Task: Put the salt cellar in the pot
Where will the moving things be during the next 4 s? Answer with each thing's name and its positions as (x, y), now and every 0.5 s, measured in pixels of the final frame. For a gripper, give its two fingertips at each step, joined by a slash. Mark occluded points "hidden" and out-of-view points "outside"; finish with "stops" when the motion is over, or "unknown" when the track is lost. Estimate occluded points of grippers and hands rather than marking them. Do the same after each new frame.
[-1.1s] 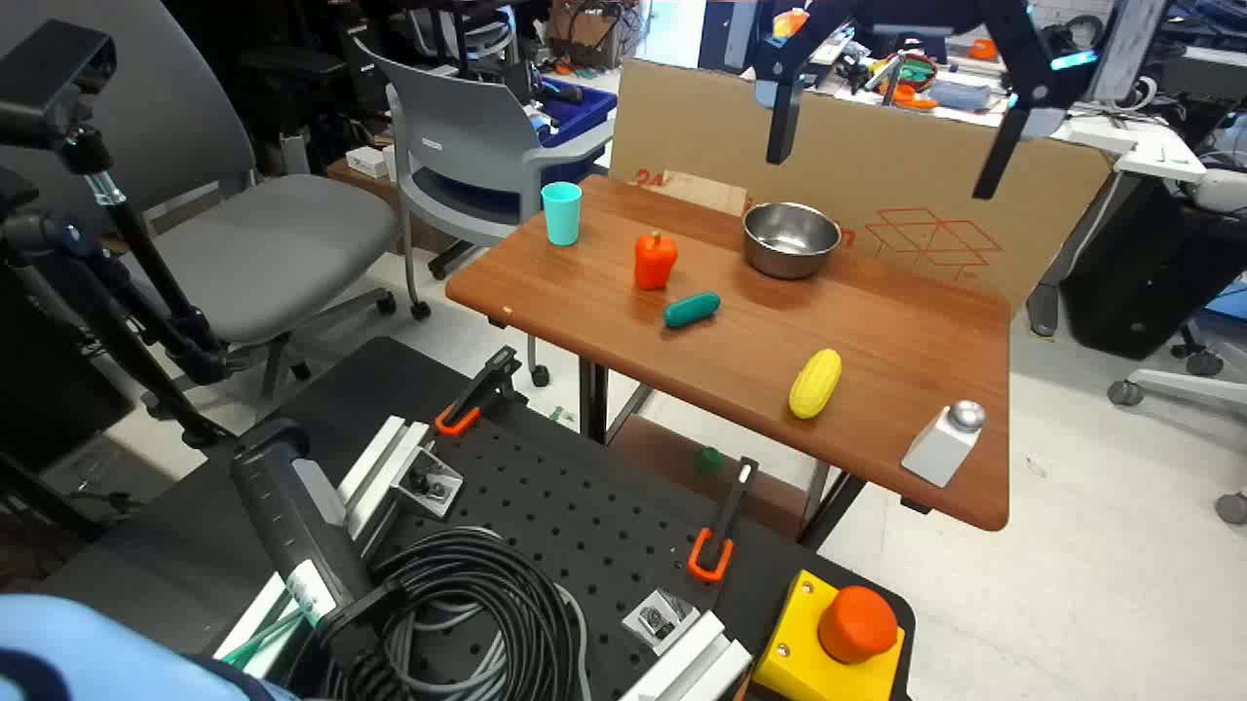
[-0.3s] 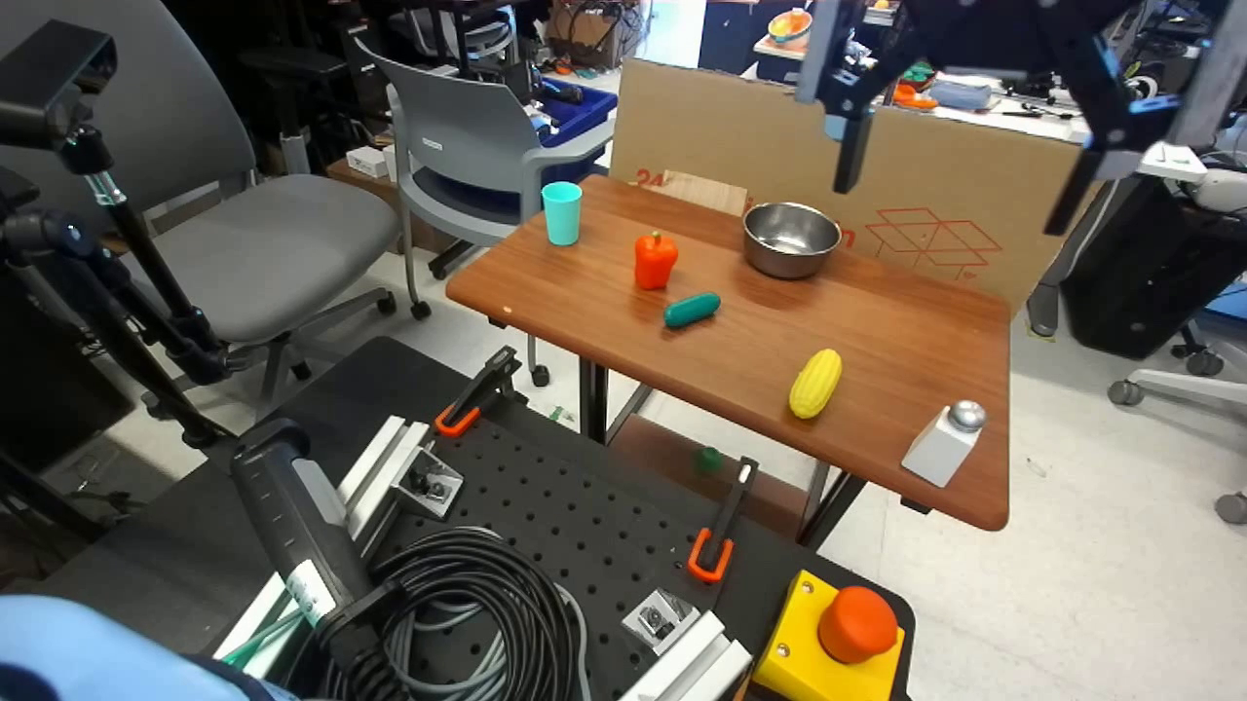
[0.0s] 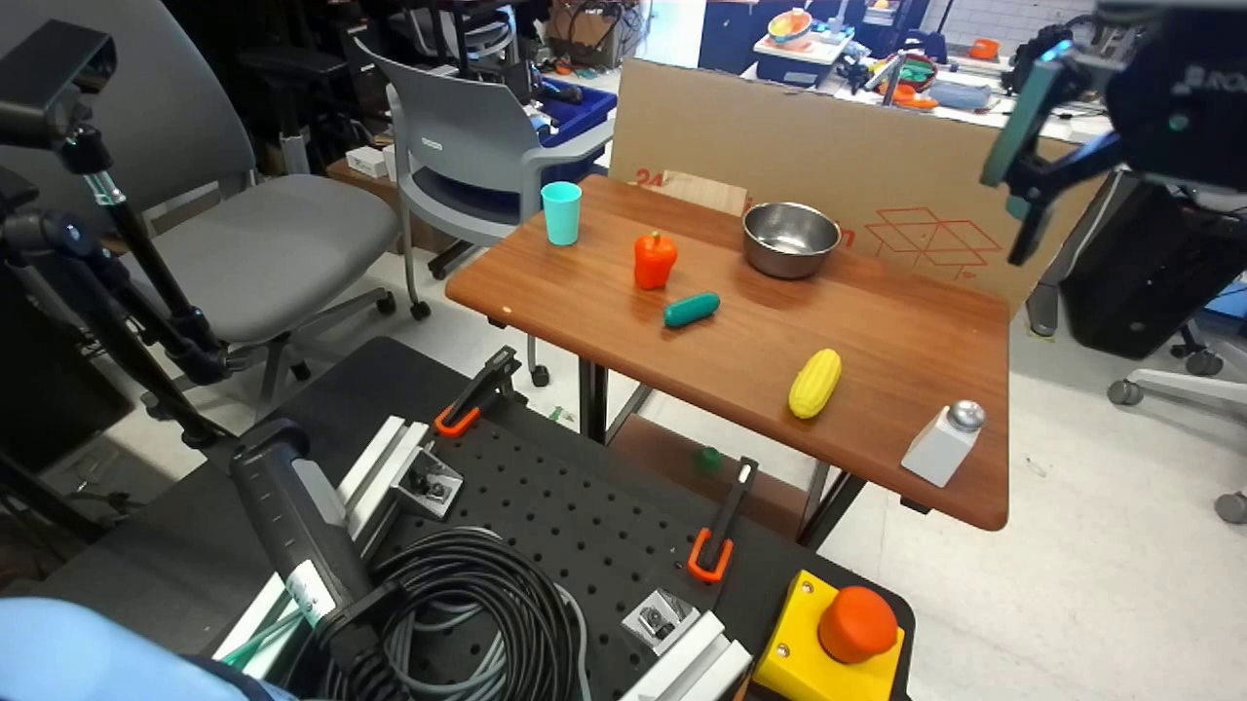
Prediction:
grey salt cellar with silver cap: (943, 444) (943, 444) (943, 444) (940, 439) (923, 398) (871, 285) (827, 223) (806, 225) (786, 228)
gripper: (1236, 329)/(1028, 266) (1202, 506)/(1040, 414) (1034, 469)/(931, 388) (994, 466)/(929, 413) (939, 425)/(904, 402) (892, 262)/(860, 253) (829, 237)/(803, 228) (799, 230)/(768, 220) (825, 215)/(758, 193)

